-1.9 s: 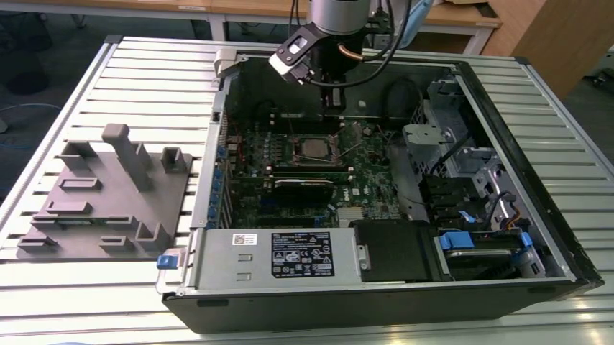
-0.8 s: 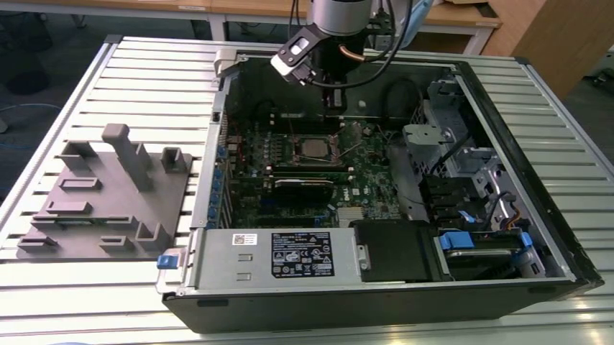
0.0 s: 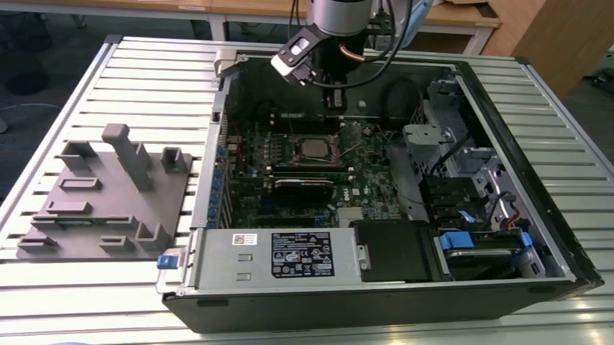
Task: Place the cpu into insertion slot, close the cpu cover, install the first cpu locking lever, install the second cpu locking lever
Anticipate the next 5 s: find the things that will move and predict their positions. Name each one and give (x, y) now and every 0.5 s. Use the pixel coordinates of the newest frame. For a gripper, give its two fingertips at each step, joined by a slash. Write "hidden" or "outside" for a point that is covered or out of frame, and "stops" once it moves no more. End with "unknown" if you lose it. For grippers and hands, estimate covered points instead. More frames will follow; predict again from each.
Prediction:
gripper: (329, 125)/(329, 125) (329, 126)/(329, 126) (330, 126)/(330, 126) (331, 126)/(331, 126) (332, 125)/(332, 125) (333, 124)/(333, 124) (336, 124)/(336, 124) (339, 124)/(339, 124) stops

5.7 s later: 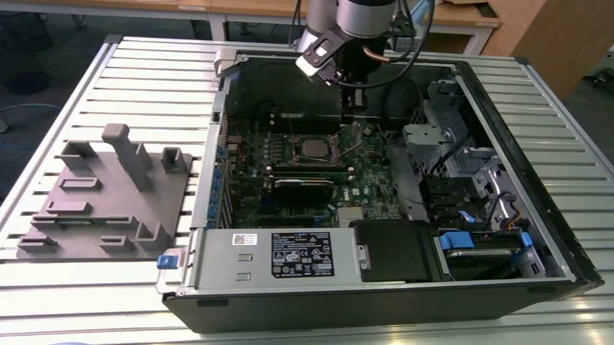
gripper: (346, 124)/(346, 124) (348, 124)/(348, 124) (350, 124)/(350, 124) (352, 124)/(352, 124) (352, 123)/(352, 123) (352, 121)/(352, 121) (355, 121)/(355, 121) (361, 121)/(361, 121) (367, 122)/(367, 122) (371, 122)/(371, 122) (373, 123)/(373, 123)

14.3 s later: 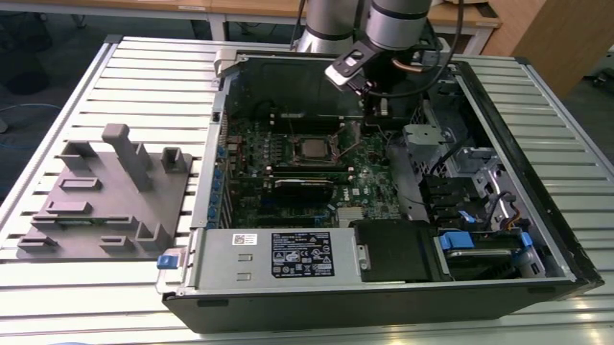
metal cpu locking lever: (349, 146) (348, 144) (347, 143) (346, 143) (345, 142) (343, 141) (342, 140) (339, 139) (337, 138) stops
gripper: (366, 134)/(366, 134) (364, 134)/(364, 134) (362, 134)/(362, 134) (360, 134)/(360, 134) (358, 134)/(358, 134) (355, 134)/(355, 133) (351, 133)/(351, 133) (347, 133)/(347, 133) (344, 133)/(344, 133) (341, 133)/(341, 133) (339, 133)/(339, 133)

